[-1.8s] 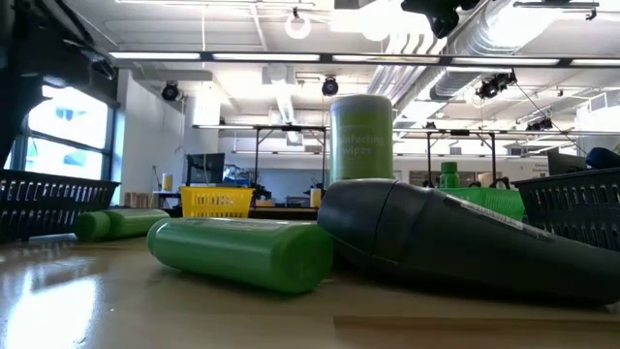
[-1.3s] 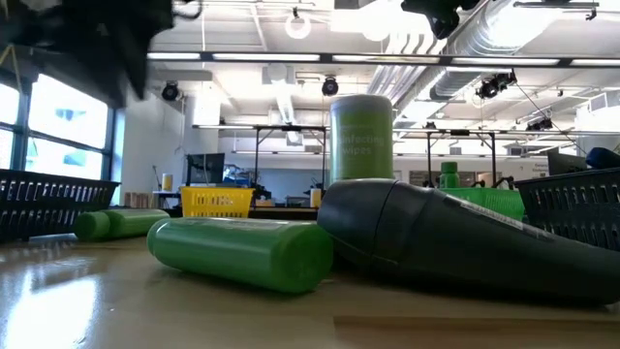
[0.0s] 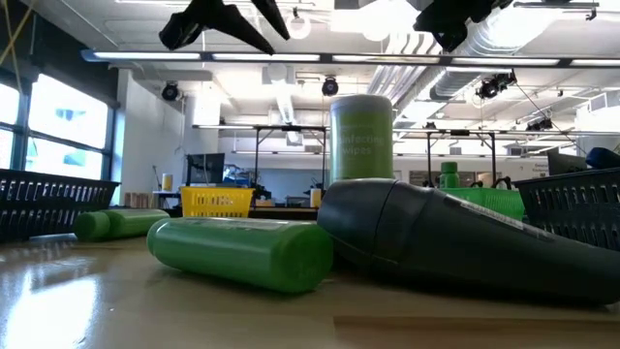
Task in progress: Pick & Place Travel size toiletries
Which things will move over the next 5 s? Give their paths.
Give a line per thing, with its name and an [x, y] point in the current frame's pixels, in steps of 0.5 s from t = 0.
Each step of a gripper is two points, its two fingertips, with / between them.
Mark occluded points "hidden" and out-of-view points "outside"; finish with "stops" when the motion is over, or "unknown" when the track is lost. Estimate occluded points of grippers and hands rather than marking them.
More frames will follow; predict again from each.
robot's left gripper: [273, 53]/[286, 41] [279, 48]/[287, 38] [287, 63]/[293, 57] [308, 63]/[313, 57] [295, 72]/[302, 66] [271, 31]/[275, 24] outside outside stops
robot's right gripper: [415, 23]/[413, 27] [386, 43]/[386, 48] [376, 45]/[377, 50] [375, 58]/[377, 62] [376, 57]/[378, 62] [377, 19]/[378, 26] outside [399, 22]/[399, 33] [459, 70]/[455, 84] [503, 70]/[493, 86] [451, 102]/[440, 118]

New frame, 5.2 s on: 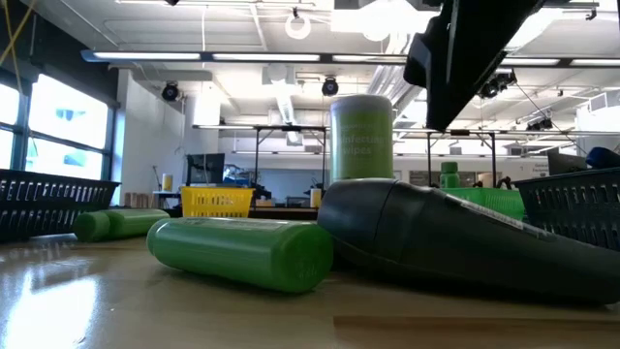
dark gray bottle: [463, 242] [463, 242] [462, 242] [460, 240] [456, 156] [446, 31] hidden hidden hidden hidden hidden
robot's right gripper: [461, 86]/[440, 125] [459, 132]/[439, 177] [469, 269]/[443, 269] [448, 270]/[439, 269] [472, 195]/[455, 222] outside/[373, 9] outside outside outside outside outside

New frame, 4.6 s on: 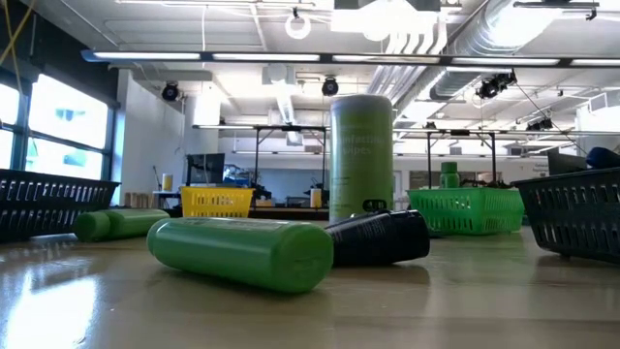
dark gray bottle: hidden hidden hidden hidden hidden hidden hidden [77, 216] [44, 218] [22, 219] [23, 219]

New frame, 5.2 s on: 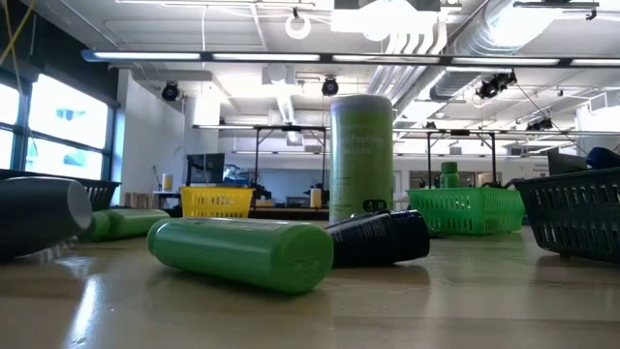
dark gray bottle: [22, 219] [21, 219] [19, 218] [21, 218] [21, 218] [16, 217] [14, 216] [13, 211] [12, 202] [12, 194] [76, 172]
robot's left gripper: outside outside [34, 95]/outside [36, 139]/outside [35, 164]/outside [15, 225]/outside outside outside outside outside [112, 158]/[101, 139]

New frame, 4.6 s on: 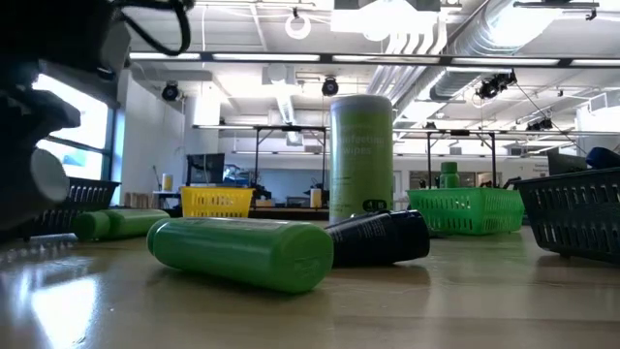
dark gray bottle: [12, 192] [92, 167] [171, 142] [233, 127] [220, 152] [210, 172] [210, 172] [214, 188] [216, 205] stops
robot's left gripper: outside [148, 143]/[148, 121] [247, 114]/[264, 102] [225, 136]/[240, 138] [210, 169]/[228, 170] [213, 172]/[231, 173] [213, 172]/[232, 173] [212, 172]/[234, 173] [237, 151]/[256, 149] [275, 119]/[285, 113] [285, 70]/[286, 70]

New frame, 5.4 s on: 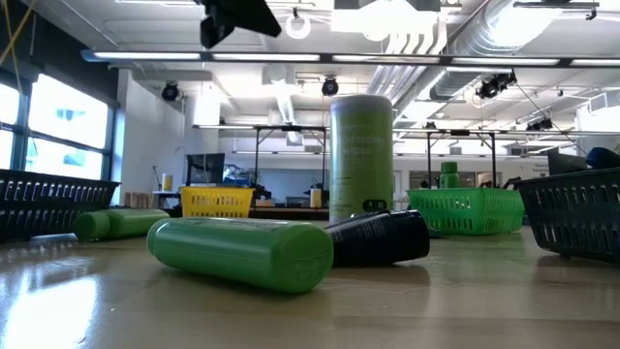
robot's left gripper: [277, 35]/[277, 35] [264, 5]/[264, 5] [224, 13]/[224, 13] [189, 24]/[189, 23] stops
robot's right gripper: outside outside outside [350, 1]/[350, 29] [374, 61]/[370, 105] [386, 122]/[380, 150] [380, 180]/[377, 201] [387, 240]/[381, 248] [388, 243]/[383, 250] [388, 244]/[384, 250] [393, 247]/[389, 252]

